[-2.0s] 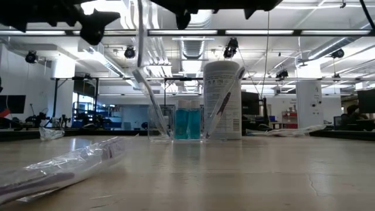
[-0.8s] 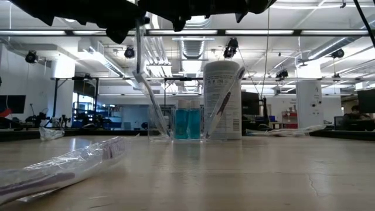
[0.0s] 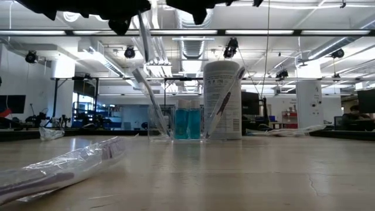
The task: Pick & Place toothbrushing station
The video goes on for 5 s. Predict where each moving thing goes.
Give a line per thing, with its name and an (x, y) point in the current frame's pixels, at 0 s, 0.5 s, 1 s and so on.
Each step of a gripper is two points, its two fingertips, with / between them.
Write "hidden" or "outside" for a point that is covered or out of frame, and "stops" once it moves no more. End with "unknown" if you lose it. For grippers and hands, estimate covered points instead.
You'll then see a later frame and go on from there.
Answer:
wrapped blue toothbrush: (142, 19) (142, 35) (149, 59) (155, 84) (157, 95) (154, 97) (151, 99) stops
wrapped blue toothbrush: (152, 102) (156, 101) (163, 100) (169, 99) (171, 99) (170, 100) stops
robot's left gripper: (147, 6)/(147, 4) (128, 18)/(127, 16) (131, 55)/(131, 54) (159, 63)/(159, 63) (167, 86)/(167, 86) (163, 94)/(165, 93) (155, 78)/(154, 74) (123, 66)/(117, 69) (87, 98)/(70, 102) (53, 123)/(32, 121) (62, 139)/(42, 139)
robot's right gripper: outside/(167, 0) outside outside outside (243, 1)/(243, 1) (243, 3)/(243, 3) (245, 1)/(245, 1) (244, 1)/(244, 2) (244, 8)/(244, 8) (244, 15)/(244, 15) (244, 15)/(244, 15)

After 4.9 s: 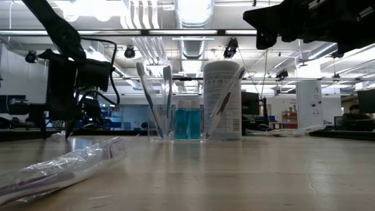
wrapped blue toothbrush: (54, 135) (59, 136) (67, 125) (76, 113) (103, 62) (132, 12) (150, 0) (152, 0) (159, 1) (185, 4) (207, 17)
robot's left gripper: (65, 137)/(45, 137) (54, 140)/(48, 140) (73, 128)/(73, 128) (80, 103)/(80, 103) (88, 63)/(88, 63) outside outside outside outside outside outside
robot's right gripper: (244, 15)/(244, 15) (244, 16)/(244, 16) (244, 16)/(244, 16) (244, 16)/(244, 16) outside outside outside outside outside outside outside

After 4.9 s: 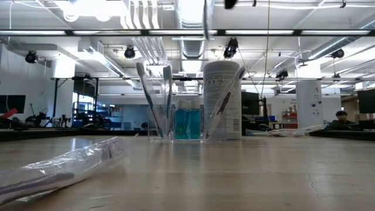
wrapped blue toothbrush: (206, 7) (212, 55) (205, 60) (200, 60) (206, 70) (208, 77) (207, 82) (206, 87) (204, 96) (203, 104) (203, 104)
robot's left gripper: outside outside outside (86, 2)/(85, 1) (84, 0)/outside outside outside outside outside outside (91, 0)/outside
robot's right gripper: outside (206, 36)/(206, 36) (196, 53)/(197, 53) (194, 40)/(195, 40) (202, 56)/(202, 56) (199, 65)/(199, 66) (199, 69)/(199, 69) (198, 68)/(199, 69) (199, 65)/(203, 68) (205, 31)/(209, 35) (182, 31)/(182, 31)

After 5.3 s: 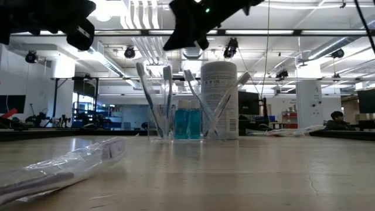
robot's left gripper: (92, 6)/(91, 5) (91, 9)/(91, 9) (90, 6)/(90, 6) (87, 3)/(87, 2) (74, 29)/(74, 29) (69, 60)/(68, 60) (58, 61)/(56, 56) (83, 90)/(89, 74) (56, 137)/(84, 131) (48, 177)/(76, 190) (39, 200)/(39, 201)
robot's right gripper: (163, 49)/(163, 49) (183, 72)/(183, 72) (216, 62)/(216, 62) (243, 24)/(243, 24) outside (271, 19)/(271, 19) (265, 19)/(265, 19) (279, 24)/(279, 24) (282, 27)/(282, 27) (283, 25)/(283, 25) (292, 28)/(292, 28)

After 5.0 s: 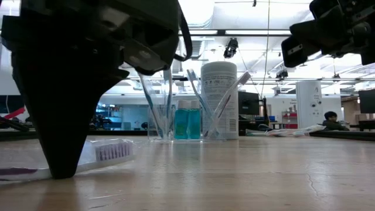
wrapped blue toothbrush: (150, 100) (150, 100) (150, 100) (151, 101) (154, 104) (155, 107) stops
wrapped purple toothbrush: (56, 165) (82, 88) (120, 28) (137, 41) (157, 63) (162, 84) (163, 97) (163, 98) (165, 99) stops
robot's left gripper: (39, 200)/(39, 201) (112, 61)/(112, 61) outside (136, 19)/(136, 19) (159, 38)/(159, 38) (162, 64)/(162, 64) (163, 78)/(163, 78) (163, 79)/(165, 79) (157, 55)/(164, 53) (154, 5)/(154, 2) outside
robot's right gripper: (292, 28)/(292, 28) (296, 40)/(296, 40) (298, 33)/(298, 33) (298, 20)/(297, 20) (297, 12)/(297, 12) (297, 11)/(297, 11) (297, 11)/(297, 11) (297, 11)/(297, 11) (297, 11)/(297, 11) (292, 12)/(292, 12) (272, 35)/(272, 36)

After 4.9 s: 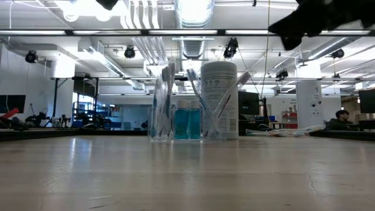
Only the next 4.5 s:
wrapped red toothbrush: (295, 131) (295, 131) (295, 131) (295, 131) (295, 131) (295, 131) (305, 131) (308, 119) (304, 102) (300, 84)
wrapped teal toothbrush: (274, 133) (274, 133) (274, 133) (274, 133) (274, 133) (274, 133) (279, 133) (279, 121) (276, 101) (272, 81)
robot's left gripper: outside outside outside (137, 4)/(136, 3) (135, 15)/(135, 15) (135, 16)/(135, 16) (135, 14)/(135, 14) (135, 13)/(135, 13) (136, 13)/(135, 13) (137, 5)/(137, 5)
robot's right gripper: (269, 28)/(269, 28) (289, 45)/(289, 45) (297, 93)/(297, 93) (277, 114)/(276, 114) (278, 127)/(276, 128) (281, 135)/(279, 134) (284, 140)/(282, 139) (292, 140)/(291, 140) (287, 123)/(286, 124) (278, 89)/(278, 89)

